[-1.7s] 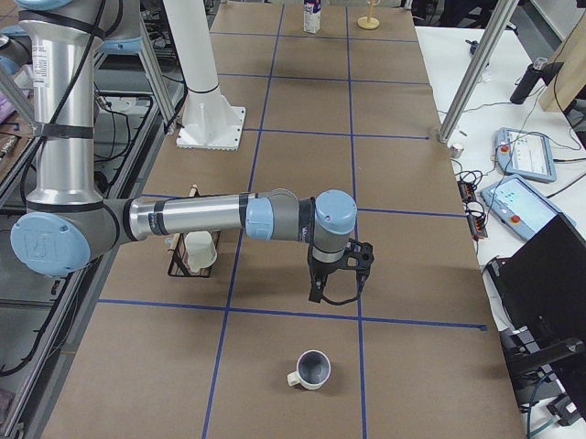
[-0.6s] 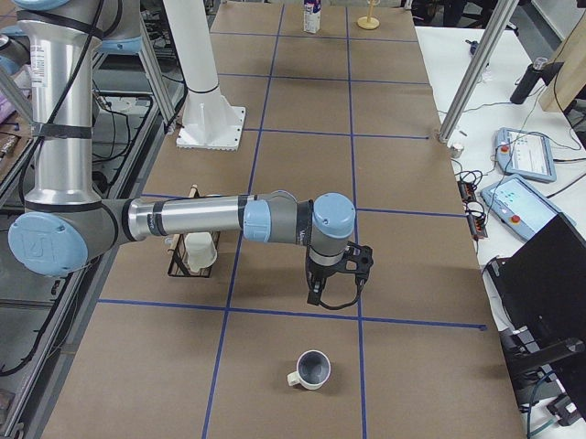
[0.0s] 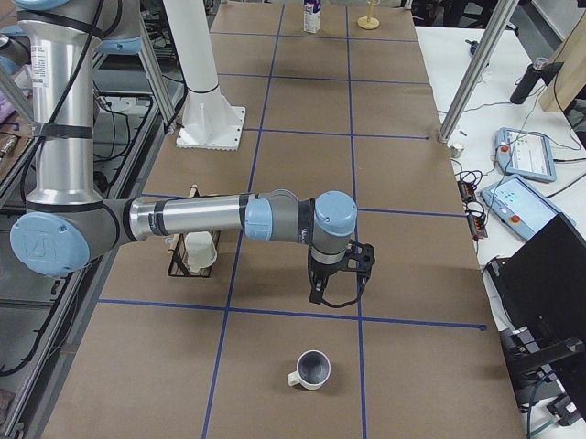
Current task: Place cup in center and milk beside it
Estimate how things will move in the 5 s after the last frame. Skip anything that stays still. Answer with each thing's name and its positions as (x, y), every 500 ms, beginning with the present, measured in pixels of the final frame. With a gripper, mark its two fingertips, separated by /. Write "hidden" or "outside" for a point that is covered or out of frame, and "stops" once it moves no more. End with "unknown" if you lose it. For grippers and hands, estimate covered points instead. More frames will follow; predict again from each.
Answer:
white mug with dark interior: (311, 370) (311, 370) (311, 370) (311, 370) (311, 370) (311, 370) (311, 370) (311, 370) (311, 370) (318, 365) (353, 334)
left gripper: (315, 303)/(318, 296) (314, 304)/(316, 298) (314, 310)/(317, 303) (316, 318)/(318, 311) (318, 327)/(320, 319) (319, 340)/(321, 332) (320, 356)/(321, 348) (321, 371)/(321, 362) (320, 370)/(320, 361) (326, 363)/(326, 357) (361, 329)/(360, 324)

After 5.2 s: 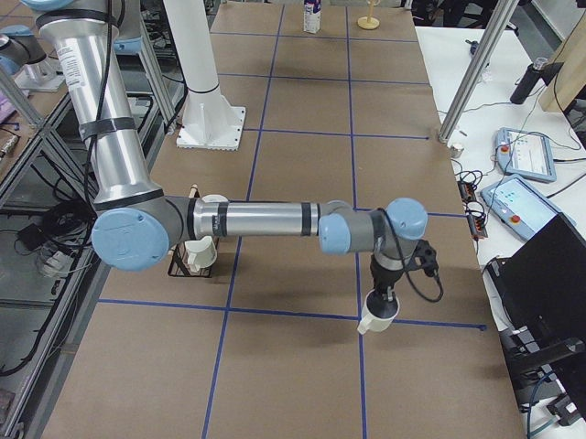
white mug with dark interior: (379, 312) (376, 236) (373, 161) (367, 132) (362, 128) (359, 128) (356, 129) (355, 129) (355, 129) (355, 129) hidden
left gripper: (385, 305)/(385, 299) (381, 228)/(381, 224) (377, 152)/(378, 148) (370, 124)/(371, 121) (365, 119)/(366, 116) (362, 120)/(362, 117) (358, 121)/(359, 117) (366, 113)/(368, 109) (381, 119)/(384, 115) (388, 147)/(392, 142) (386, 183)/(392, 178)

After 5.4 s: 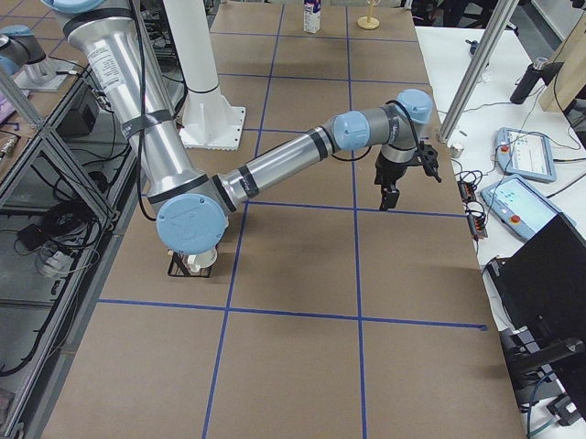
blue and white milk carton: (312, 16) (312, 16) (312, 16) (312, 16) (312, 16) (312, 16) (312, 16) (314, 16) (323, 23) (337, 34) (350, 46)
left gripper: (384, 210)/(391, 206) (373, 219)/(380, 214) (370, 225)/(377, 221) (367, 232)/(375, 228) (358, 243)/(366, 239) (351, 248)/(359, 245) (345, 253)/(352, 250) (342, 255)/(350, 252) (341, 257)/(349, 254) (339, 260)/(347, 258) (337, 263)/(345, 261)

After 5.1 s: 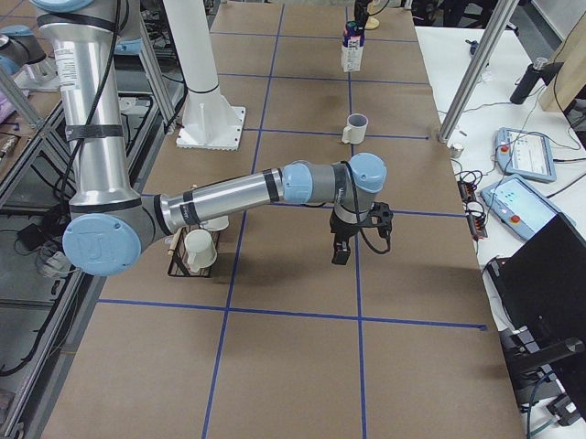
blue and white milk carton: (353, 48) (354, 65) (355, 82) (355, 93) (356, 98) (356, 103) stops
left gripper: (337, 263)/(344, 262) (337, 264)/(344, 263) (337, 266)/(344, 264) (337, 266)/(344, 265) (337, 267)/(344, 265) (337, 267)/(344, 265) (338, 266)/(345, 264) (339, 265)/(345, 263) (339, 273)/(345, 270) (339, 282)/(344, 279) (338, 291)/(343, 288)
right gripper: (358, 29)/(359, 25) (359, 47)/(360, 42) (361, 65)/(361, 59) (362, 76)/(362, 70) (362, 81)/(362, 75) (362, 86)/(362, 80) (366, 82)/(366, 76) (369, 78)/(369, 71) outside outside outside

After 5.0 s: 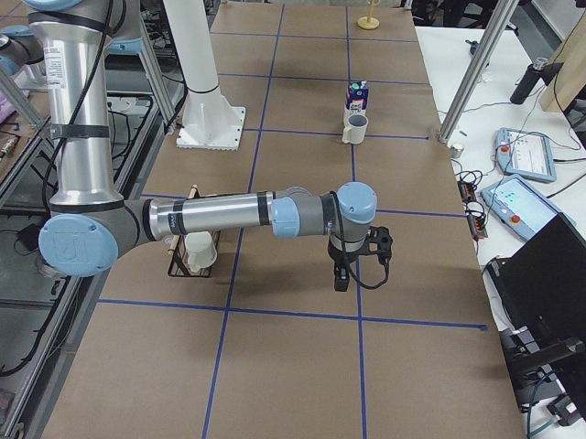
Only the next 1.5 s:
left gripper: (339, 291)/(343, 287) (332, 299)/(336, 294) (326, 307)/(329, 302) (320, 314)/(324, 307)

